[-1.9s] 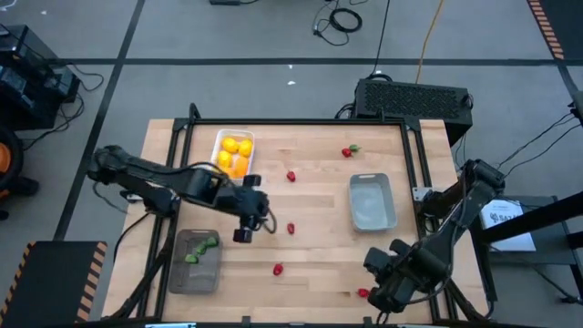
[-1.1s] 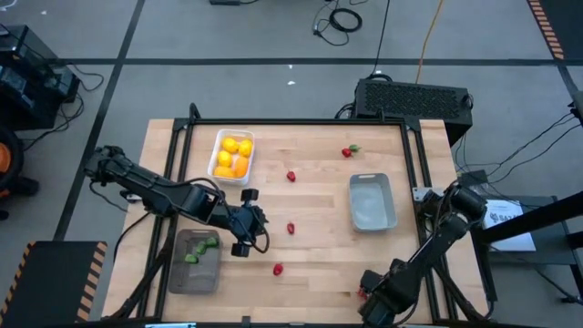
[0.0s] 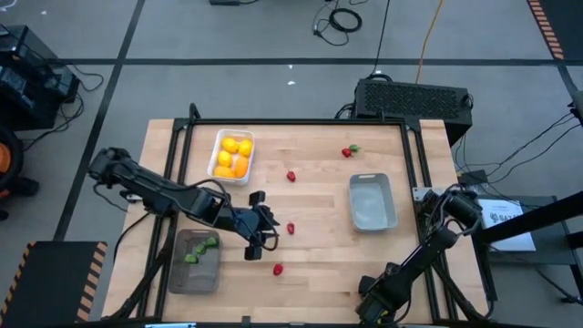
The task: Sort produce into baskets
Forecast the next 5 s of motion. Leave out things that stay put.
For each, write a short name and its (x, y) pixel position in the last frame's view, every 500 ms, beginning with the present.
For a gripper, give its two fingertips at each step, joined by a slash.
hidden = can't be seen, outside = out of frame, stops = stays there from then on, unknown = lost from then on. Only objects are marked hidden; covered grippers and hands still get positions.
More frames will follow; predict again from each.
small green cucumber: hidden hidden hidden (274, 267) (269, 248) (262, 225) (245, 231) (216, 240) (203, 243) (208, 247) (212, 251)
robot's left gripper: (279, 224)/(279, 234) (282, 226)/(281, 236) (254, 219)/(254, 228) (229, 193)/(231, 203) (238, 176)/(237, 185) (224, 160)/(225, 170) (221, 163)/(222, 173) (208, 153)/(210, 163) stops
robot's right gripper: (388, 306)/(391, 295) (382, 302)/(383, 297) (339, 294)/(339, 288) (274, 281)/(273, 273) (264, 252)/(263, 245) (258, 228)/(258, 221) (241, 232)/(241, 226) (208, 241)/(208, 235) (197, 248)/(197, 242) (199, 249)/(198, 237) (201, 249)/(201, 233)

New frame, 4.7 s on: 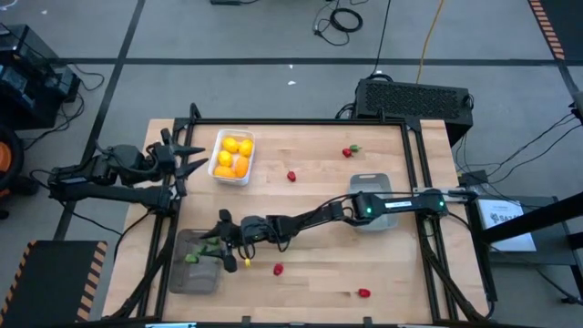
robot's left gripper: (207, 149)/(210, 159) (207, 153)/(210, 162) (226, 174)/(227, 183) (241, 181)/(242, 190) (242, 179)/(244, 187) (242, 175)/(243, 184) (242, 178)/(243, 186) (243, 174)/(245, 183) (252, 177)/(254, 185) (255, 171)/(257, 179) (256, 171)/(258, 180)
robot's right gripper: (200, 251)/(200, 237) (217, 244)/(217, 228) (285, 189)/(287, 173) (325, 144)/(332, 130) (359, 138)/(366, 127) (356, 139)/(364, 127) (355, 144)/(362, 133) (358, 144)/(367, 134) (360, 153)/(367, 143) (359, 152)/(361, 140) (358, 155)/(359, 143)

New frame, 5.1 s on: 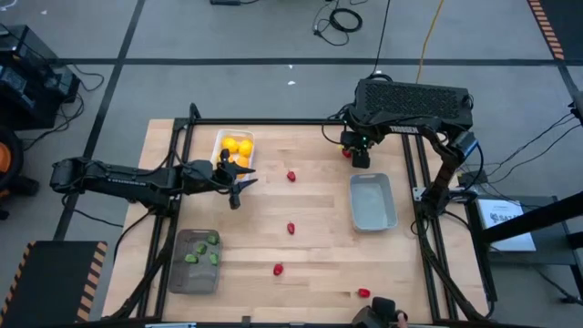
small green cucumber: hidden hidden hidden hidden hidden hidden (202, 251) (195, 263) (190, 273) stops
robot's left gripper: (256, 171)/(258, 180) (256, 171)/(258, 180) (254, 169)/(256, 178) (241, 170)/(243, 178) (235, 167)/(238, 174) (233, 168)/(236, 175) (233, 170)/(236, 177) (234, 175)/(237, 183) (248, 204)/(248, 211) (271, 223)/(271, 231) (262, 216)/(262, 225)
robot's right gripper: (358, 155)/(359, 143) (361, 152)/(361, 151) (353, 149)/(353, 149) (308, 157)/(308, 157) (236, 225)/(236, 225) (202, 249)/(202, 248) (200, 254)/(199, 245) (228, 251)/(228, 240) (293, 256)/(295, 248) (294, 238)/(296, 235) (287, 233)/(290, 229)

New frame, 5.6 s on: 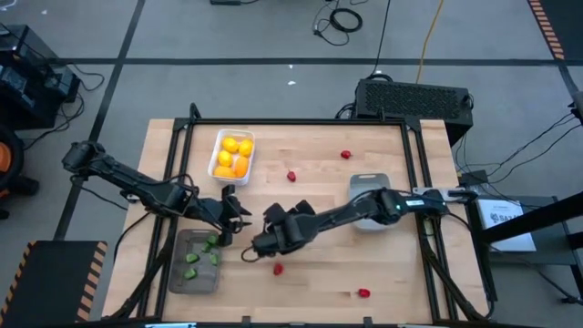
robot's left gripper: (252, 215)/(251, 224) (252, 215)/(252, 224) (252, 215)/(251, 224) (251, 215)/(251, 224) (251, 215)/(251, 224) (251, 215)/(251, 224) (252, 214)/(252, 223) (255, 213)/(255, 222) (255, 213)/(255, 222) (256, 220)/(256, 230) (267, 229)/(267, 238)
robot's right gripper: (278, 222)/(287, 216) (284, 227)/(295, 218) (285, 227)/(296, 218) (288, 228)/(298, 221) (297, 221)/(299, 218) (309, 201)/(312, 198) (357, 191)/(361, 189) (364, 201)/(374, 194) (336, 216)/(346, 209) (336, 297)/(344, 287) (361, 300)/(372, 292)

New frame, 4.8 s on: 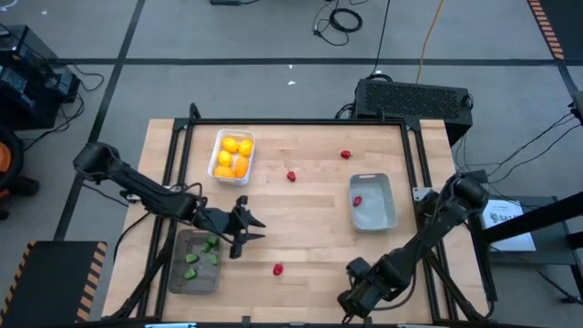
robot's left gripper: (266, 227)/(265, 236) (267, 231)/(266, 240) (267, 231)/(266, 240) (267, 231)/(266, 240) (267, 231)/(267, 240) (266, 232)/(265, 241) (265, 232)/(264, 241) (265, 233)/(263, 242) (255, 236)/(254, 244) stops
robot's right gripper: (356, 302)/(367, 295) (361, 302)/(369, 290) (361, 299)/(367, 287) (361, 296)/(363, 291) (342, 262)/(344, 258) (350, 209)/(352, 205) (366, 201)/(372, 194) (322, 221)/(330, 211) (275, 267)/(275, 253) (270, 274)/(268, 261) (277, 274)/(274, 260)

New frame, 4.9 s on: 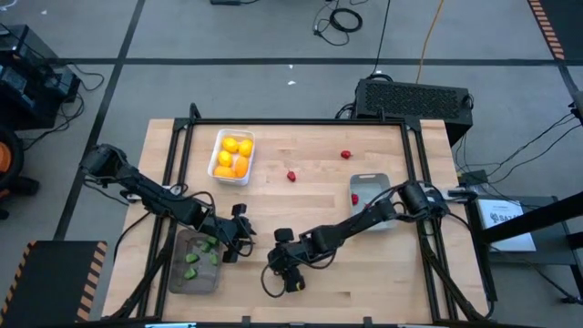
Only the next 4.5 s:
robot's left gripper: (256, 235)/(255, 244) (257, 236)/(256, 244) (257, 236)/(255, 244) (257, 236)/(255, 244) (255, 237)/(253, 246) (256, 236)/(255, 245) (260, 232)/(258, 241) (272, 216)/(271, 225) stops
robot's right gripper: (276, 273)/(274, 259) (279, 276)/(276, 263) (281, 271)/(279, 263) (302, 241)/(302, 235) (333, 205)/(333, 199) (366, 198)/(372, 191) (362, 187)/(372, 177) (341, 154)/(350, 146) (342, 157)/(350, 149) (343, 160)/(350, 152)

